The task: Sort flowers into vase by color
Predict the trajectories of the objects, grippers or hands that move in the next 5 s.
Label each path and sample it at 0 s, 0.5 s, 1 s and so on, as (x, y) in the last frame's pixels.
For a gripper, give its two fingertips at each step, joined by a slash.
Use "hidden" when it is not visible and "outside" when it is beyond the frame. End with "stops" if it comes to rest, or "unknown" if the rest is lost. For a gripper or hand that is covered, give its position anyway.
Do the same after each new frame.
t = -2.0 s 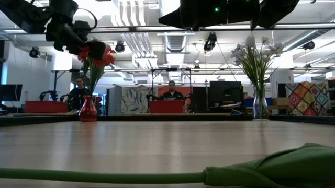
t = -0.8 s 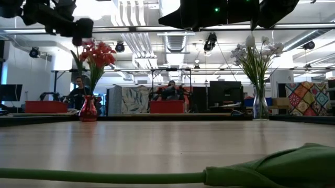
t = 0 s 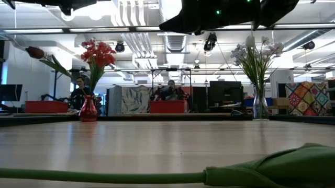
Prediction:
white tulip with green stem: (215, 175) (215, 175) (215, 175) (215, 175) (215, 175) (215, 175) (212, 174) (202, 163) (162, 118) (149, 56) (158, 29)
robot's left gripper: (96, 5)/(97, 3) outside (115, 20)/(115, 20) (87, 25)/(87, 25) outside outside (19, 153)/outside (14, 175)/(13, 175) (69, 132)/(68, 132) (101, 82)/(101, 82) (139, 54)/(139, 54)
robot's right gripper: (161, 27)/(161, 27) (172, 29)/(172, 29) (178, 38)/(178, 38) (178, 39)/(179, 39) (181, 34)/(181, 34) (184, 26)/(184, 27) (184, 26)/(184, 26) (187, 35)/(187, 35) (191, 53)/(191, 53) (204, 68)/(204, 68) (186, 36)/(186, 37)

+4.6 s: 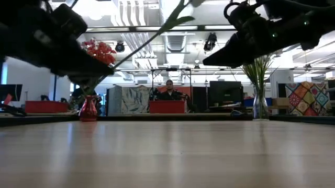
white tulip with green stem: (148, 42) (161, 25) (175, 8) (197, 6) (220, 3) (238, 12) (254, 25) (258, 37) (259, 48) (261, 56) (259, 64)
robot's left gripper: (111, 73)/(111, 73) (143, 50)/(143, 50) (155, 43)/(155, 43) (155, 43)/(155, 43) (145, 53)/(144, 50) (138, 51)/(137, 47) stops
robot's right gripper: (203, 64)/(203, 64) (182, 25)/(183, 27) outside/(176, 5) outside (211, 4)/(211, 4) (249, 7)/(249, 7) (255, 21)/(255, 21) (254, 24)/(254, 24) (258, 38)/(258, 38) (262, 44)/(262, 44) (258, 52)/(265, 51)

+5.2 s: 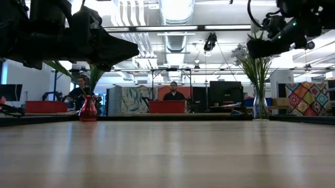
white tulip with green stem: (258, 66) (255, 73) (256, 73) (256, 73) stops
robot's left gripper: (138, 51)/(137, 47) (137, 43)/(136, 39) (130, 39)/(128, 35) (127, 36)/(126, 34) (127, 37)/(125, 35) (127, 41)/(125, 38) (123, 35)/(122, 33) (127, 36)/(127, 36) (120, 41)/(120, 41) (102, 37)/(102, 37) (97, 47)/(97, 47)
robot's right gripper: (258, 55)/(265, 53) (262, 49)/(268, 47) (263, 35)/(263, 34) (247, 20)/(247, 20) (245, 29)/(245, 29) (246, 37)/(247, 37) (250, 21)/(250, 21) (232, 37)/(232, 37) (235, 55)/(235, 55) (247, 65)/(247, 65) (253, 59)/(253, 59)

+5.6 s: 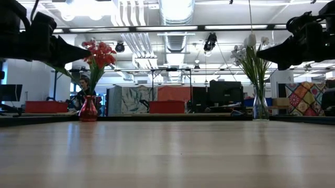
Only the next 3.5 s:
robot's left gripper: (90, 54)/(90, 54) (91, 59)/(91, 59) (92, 64)/(92, 64) (92, 68)/(92, 68) (93, 71)/(93, 71) stops

